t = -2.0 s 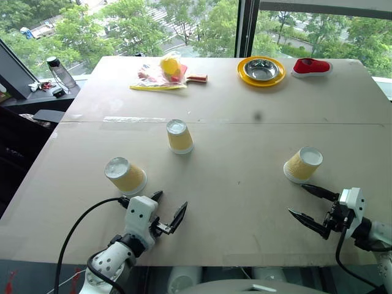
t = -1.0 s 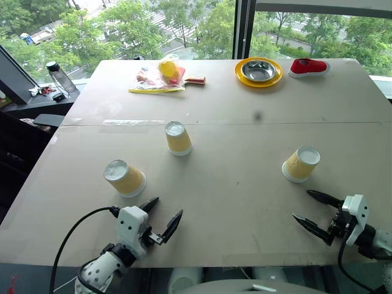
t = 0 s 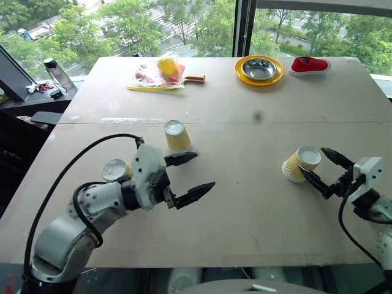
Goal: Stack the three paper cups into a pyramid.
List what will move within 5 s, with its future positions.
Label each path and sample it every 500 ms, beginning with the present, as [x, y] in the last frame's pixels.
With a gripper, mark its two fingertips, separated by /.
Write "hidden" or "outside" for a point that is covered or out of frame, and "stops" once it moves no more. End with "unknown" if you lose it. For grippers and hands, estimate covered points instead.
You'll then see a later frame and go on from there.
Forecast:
yellow paper cup: [302, 165] [302, 165] [272, 150] [247, 138] [268, 142] [273, 144] stops
yellow paper cup: [179, 137] [179, 137] [179, 137] [179, 137] [179, 137] [179, 137] [179, 137] [179, 137] [179, 137] [181, 135] [191, 133]
left gripper: [198, 154]/[216, 182] [205, 150]/[220, 180] [189, 146]/[207, 172] [175, 146]/[196, 167] [178, 145]/[199, 168] [176, 134]/[199, 153] [167, 118]/[196, 126] [162, 116]/[193, 120] [163, 115]/[192, 121] [168, 120]/[194, 126] [180, 122]/[199, 127]
right gripper: [320, 148]/[298, 165] [317, 149]/[295, 159] [285, 135]/[264, 147] [258, 124]/[239, 136] [280, 127]/[258, 141] [289, 131]/[269, 150] [301, 137]/[286, 162] [306, 143]/[292, 171] [309, 140]/[293, 168] [306, 144]/[293, 174] [305, 147]/[292, 177]

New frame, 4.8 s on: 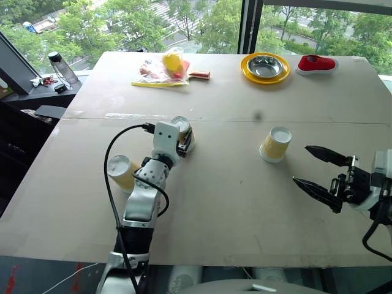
yellow paper cup: [183, 134] [202, 132] [231, 134] [250, 140] [253, 143] [255, 144] [252, 144] stops
left gripper: [172, 123]/[192, 128] [191, 121]/[211, 126] [223, 122]/[241, 129] [244, 127]/[260, 136] [247, 129]/[265, 141] [249, 129]/[269, 144] [242, 121]/[261, 144] [208, 114]/[231, 133] [131, 125]/[169, 131] [92, 170]/[134, 165] [101, 164]/[138, 161]
right gripper: [305, 147]/[292, 177] [305, 147]/[292, 177] [310, 149]/[295, 178] [316, 151]/[299, 179] [323, 157]/[303, 183] [330, 167]/[309, 190] [330, 166]/[309, 189] [322, 162]/[304, 187] [302, 157]/[293, 185] [291, 152]/[286, 184] [289, 153]/[286, 186]

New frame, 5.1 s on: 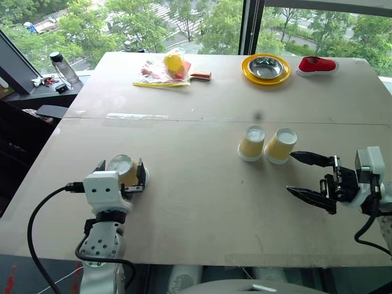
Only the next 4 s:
yellow paper cup: [281, 146] [281, 146] [281, 146] [279, 146] [278, 145] [277, 145] [277, 145] [274, 145] [272, 145]
yellow paper cup: [129, 173] [129, 173] [160, 121] [207, 113] [258, 115] [275, 118] [273, 120] [269, 121] [266, 121]
left gripper: [105, 160]/[140, 158] [110, 161]/[135, 159] [146, 102]/[167, 112] [202, 91]/[217, 106] [262, 91]/[272, 110] [285, 94]/[291, 114] [284, 89]/[292, 114] [237, 86]/[251, 112] [187, 126]/[204, 144]
right gripper: [289, 153]/[286, 187] [289, 151]/[284, 184] [295, 147]/[288, 179] [313, 149]/[300, 178] [335, 153]/[315, 178] [344, 154]/[322, 178] [345, 151]/[323, 177] [332, 162]/[313, 186] [321, 173]/[305, 195]

